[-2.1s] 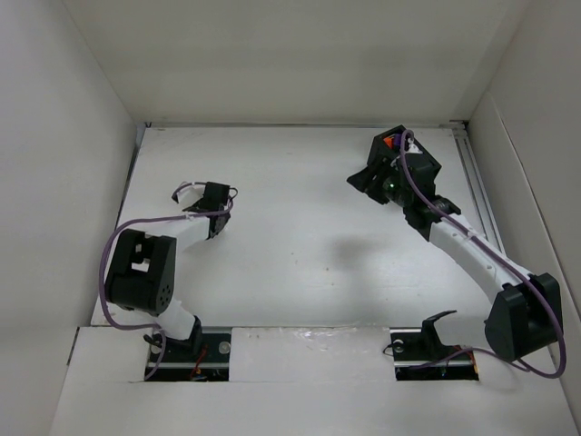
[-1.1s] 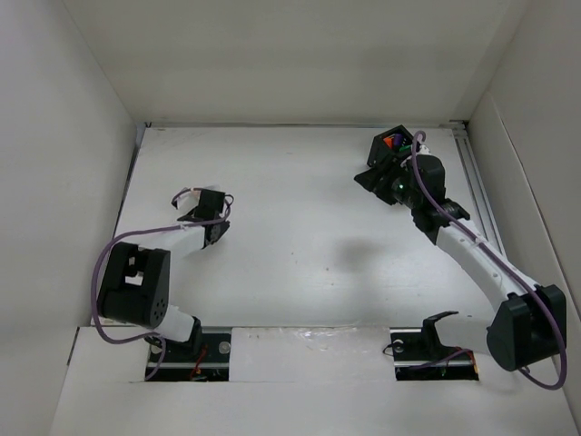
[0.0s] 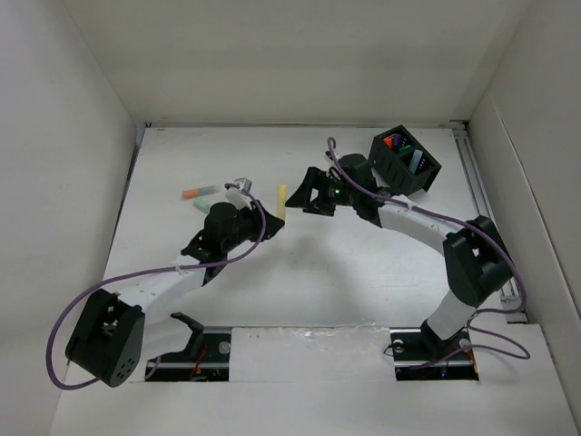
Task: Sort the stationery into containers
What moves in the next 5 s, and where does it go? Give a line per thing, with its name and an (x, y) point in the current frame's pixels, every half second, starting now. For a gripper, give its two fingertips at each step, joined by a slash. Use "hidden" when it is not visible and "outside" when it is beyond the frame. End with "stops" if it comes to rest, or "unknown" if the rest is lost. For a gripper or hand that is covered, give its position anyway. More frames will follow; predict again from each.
yellow highlighter: (281, 203) (288, 206) (339, 182) (424, 139) hidden hidden hidden hidden hidden hidden hidden
robot's left gripper: (277, 221)/(283, 221) (284, 225)/(290, 226) (273, 218)/(289, 221) (269, 221)/(285, 222) (260, 224)/(275, 222) (220, 226)/(238, 215) (208, 224)/(224, 211) (203, 220)/(214, 208) (211, 213)/(217, 208) (213, 219)/(217, 215) (218, 219)/(222, 215)
robot's right gripper: (287, 203)/(302, 209) (287, 202)/(289, 203) (331, 166)/(333, 167) (442, 128)/(444, 132) (437, 141)/(439, 143) (418, 141)/(430, 156) (365, 163)/(365, 163) (347, 174)/(353, 179) (345, 175)/(353, 181) stops

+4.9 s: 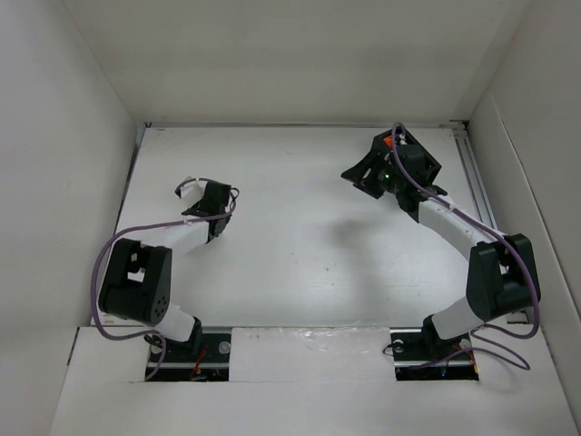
pale green highlighter: hidden hidden (304, 208) (310, 211) (320, 203) (356, 179) (421, 147) (421, 158) hidden hidden (419, 163)
robot's left gripper: (215, 222)/(219, 218) (265, 214)/(270, 212) (301, 215)/(305, 216) (307, 219)/(310, 220) (299, 216)/(314, 219) (294, 207)/(311, 213) (288, 216)/(306, 218) (283, 217)/(302, 217) (258, 212)/(277, 205) (231, 203)/(244, 187) (213, 201)/(221, 186)
robot's right gripper: (342, 175)/(353, 183) (326, 181)/(338, 190) (302, 190)/(316, 197) (302, 200)/(307, 201) (304, 198)/(308, 200) (368, 154)/(372, 157) (444, 131)/(448, 137) (437, 147)/(443, 154) (410, 147)/(415, 152) (364, 179)/(369, 182) (347, 179)/(357, 186)

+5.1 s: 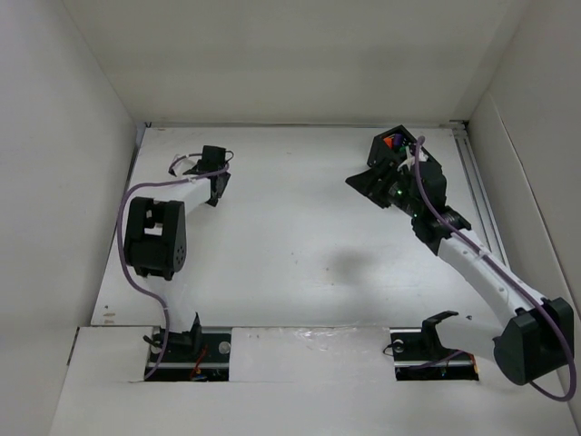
orange-capped highlighter: hidden (201, 192) (199, 193) (220, 198) (279, 202) (304, 215) (307, 217) (307, 216) (339, 193) (399, 157) (422, 152)
robot's left gripper: (213, 197)/(220, 182) (202, 199)/(205, 186) (201, 191)/(203, 187) (221, 203)/(225, 199) (284, 207)/(288, 206) (304, 216)/(308, 217) (305, 219)/(308, 220) (300, 217)/(306, 218) (290, 208)/(305, 213) (289, 209)/(304, 215) (289, 213)/(304, 219)
robot's right gripper: (347, 179)/(356, 186) (343, 181)/(352, 188) (342, 181)/(352, 188) (335, 184)/(350, 194) (325, 188)/(341, 197) (303, 198)/(322, 208) (296, 201)/(301, 204) (295, 201)/(300, 203) (329, 175)/(333, 178) (424, 138)/(428, 144) (443, 140)/(446, 145)

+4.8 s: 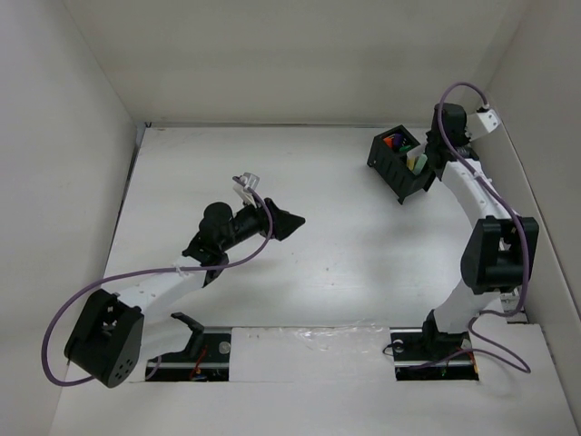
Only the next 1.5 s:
robot's right gripper: (441, 132)/(445, 137) (449, 141)/(452, 146) (437, 140)/(446, 152) (400, 127)/(421, 150)

